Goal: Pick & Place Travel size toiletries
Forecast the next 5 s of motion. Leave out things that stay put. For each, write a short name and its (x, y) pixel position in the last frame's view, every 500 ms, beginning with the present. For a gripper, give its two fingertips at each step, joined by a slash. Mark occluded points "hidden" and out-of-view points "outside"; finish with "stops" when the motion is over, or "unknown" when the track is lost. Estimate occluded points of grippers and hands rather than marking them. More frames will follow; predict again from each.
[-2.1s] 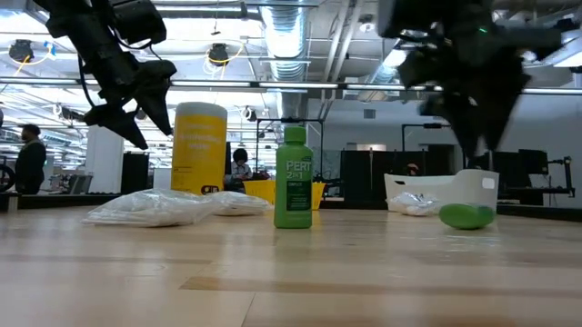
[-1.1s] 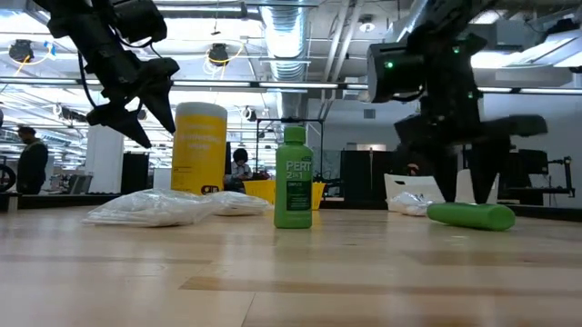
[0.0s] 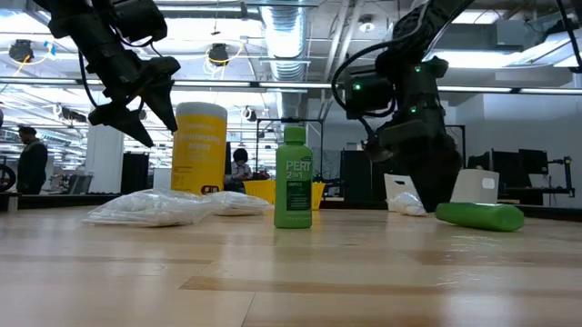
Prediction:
green shampoo bottle: (476, 216) (485, 216) (485, 216) (485, 216) (492, 216) (509, 217) (446, 161) (383, 105) (394, 132) (404, 158) (404, 176)
robot's right gripper: (427, 214)/(440, 216) (440, 224)/(454, 225) (420, 194)/(436, 197) (438, 184)/(466, 191) (442, 224)/(468, 227) (460, 229)/(470, 230) (380, 152)/(387, 156) (373, 84)/(379, 85) (393, 111)/(400, 112) (401, 138)/(407, 139) (399, 157)/(405, 158)

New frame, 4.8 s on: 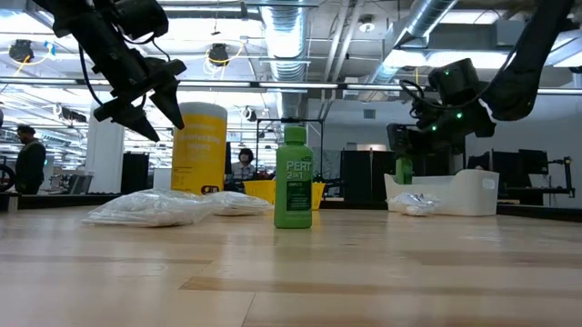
green shampoo bottle: (404, 171) (406, 184) (409, 188) hidden hidden hidden hidden hidden hidden hidden hidden
green shampoo bottle: (293, 178) (293, 178) (293, 178) (293, 178) (293, 178) (293, 178) (293, 178) (292, 176) (332, 125) (366, 108) (391, 144)
robot's right gripper: (398, 153)/(405, 153) (400, 167)/(406, 168) (400, 170)/(410, 171) (393, 154)/(411, 156) (327, 82)/(335, 92) (302, 45)/(287, 58) (288, 142)/(276, 149) (283, 143)/(277, 146) (295, 74)/(294, 77) (378, 96)/(382, 96) (408, 139)/(413, 139)

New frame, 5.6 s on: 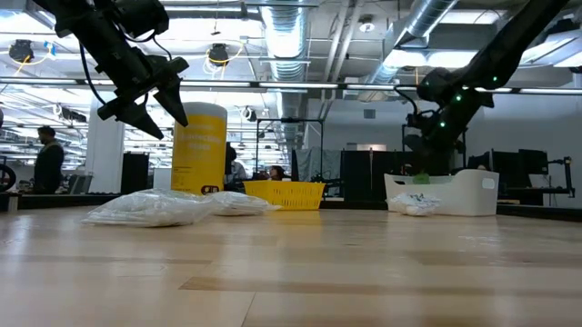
green shampoo bottle: hidden hidden hidden hidden hidden hidden hidden (195, 206) (238, 209) (265, 210) (265, 210)
robot's left gripper: (163, 138)/(186, 126) (163, 138)/(186, 126) (164, 137)/(187, 125) (161, 139)/(184, 127) (112, 162)/(141, 155) (121, 193)/(146, 182) (125, 206)/(158, 191) (164, 214)/(193, 195) (228, 206)/(255, 182) (264, 135)/(282, 109) (200, 88)/(210, 65)
robot's right gripper: (413, 173)/(418, 173) (411, 174)/(417, 173) (406, 164)/(418, 163) (363, 82)/(373, 89) (301, 65)/(309, 77) (279, 53)/(285, 66) (281, 45)/(287, 59) (281, 43)/(287, 58) (286, 44)/(290, 60) (320, 67)/(327, 84) (263, 157)/(280, 165)

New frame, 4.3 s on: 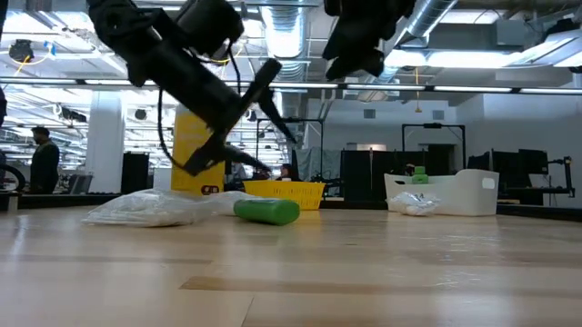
green shampoo bottle: (265, 210) (265, 210) (265, 210) (265, 210) (274, 211) (290, 213) (289, 213) (289, 213) (296, 213) (302, 213) (307, 213)
robot's left gripper: (274, 168)/(295, 141) (222, 94)/(234, 70) (194, 81)/(202, 58) (185, 66)/(190, 51) (182, 51)/(182, 48) (182, 50)/(182, 49) (182, 49)/(182, 48) (183, 47)/(183, 46) stops
robot's right gripper: (324, 61)/(328, 78) (285, 116)/(298, 128) (233, 176)/(254, 181) (237, 201)/(257, 202) (238, 219)/(256, 219) (262, 177)/(271, 180) (304, 144)/(324, 149) (288, 167)/(319, 173) (283, 196)/(316, 200) (283, 207)/(311, 210) (285, 207)/(302, 209)

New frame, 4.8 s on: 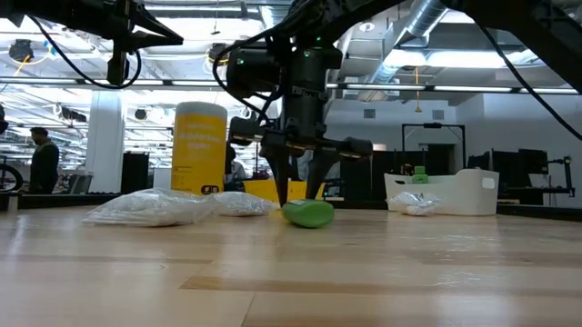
green shampoo bottle: (306, 213) (308, 213) (309, 213) (326, 189) (367, 126) (405, 109) (438, 160) (432, 173) (443, 180) (445, 183) (447, 185)
robot's left gripper: (183, 43)/(184, 42) (183, 43)/(184, 42) (183, 43)/(184, 42) (183, 43)/(184, 42) (183, 43)/(184, 42) (182, 49)/(182, 48) (183, 58)/(183, 56) (185, 62)/(185, 61) stops
robot's right gripper: (285, 207)/(306, 210) (285, 211)/(298, 213) (280, 218)/(302, 220) (281, 192)/(292, 194) (333, 73)/(341, 74) (398, 91)/(404, 92) (432, 138)/(438, 139) (424, 151)/(431, 152) (438, 159)/(445, 160) (442, 161)/(449, 161) (440, 166)/(453, 166)

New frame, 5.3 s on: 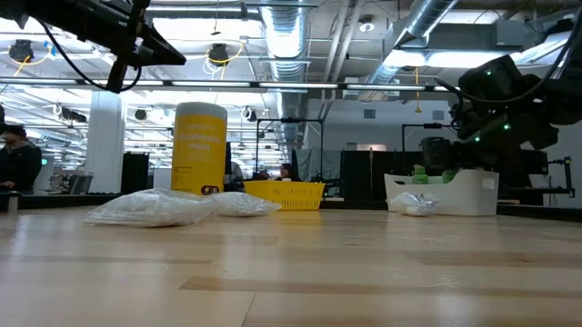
small clear bag of white items: (414, 204) (414, 204) (414, 204) (414, 204) (414, 204) (408, 204) (397, 204) (359, 173) (305, 144) (287, 166) (293, 181)
robot's left gripper: (185, 62)/(186, 61) (185, 62)/(186, 61) (185, 62)/(186, 61) (185, 62)/(186, 59) (185, 64)/(189, 54) (185, 64)/(189, 54) (185, 63)/(189, 53) stops
robot's right gripper: (437, 166)/(455, 166) (404, 118)/(428, 115) (383, 90)/(409, 99) (408, 178)/(446, 181) (402, 202)/(438, 213) (398, 214)/(428, 222) (414, 219)/(419, 220) (385, 189)/(385, 189) (317, 142)/(317, 142) (307, 161)/(307, 161) (304, 159)/(316, 161)

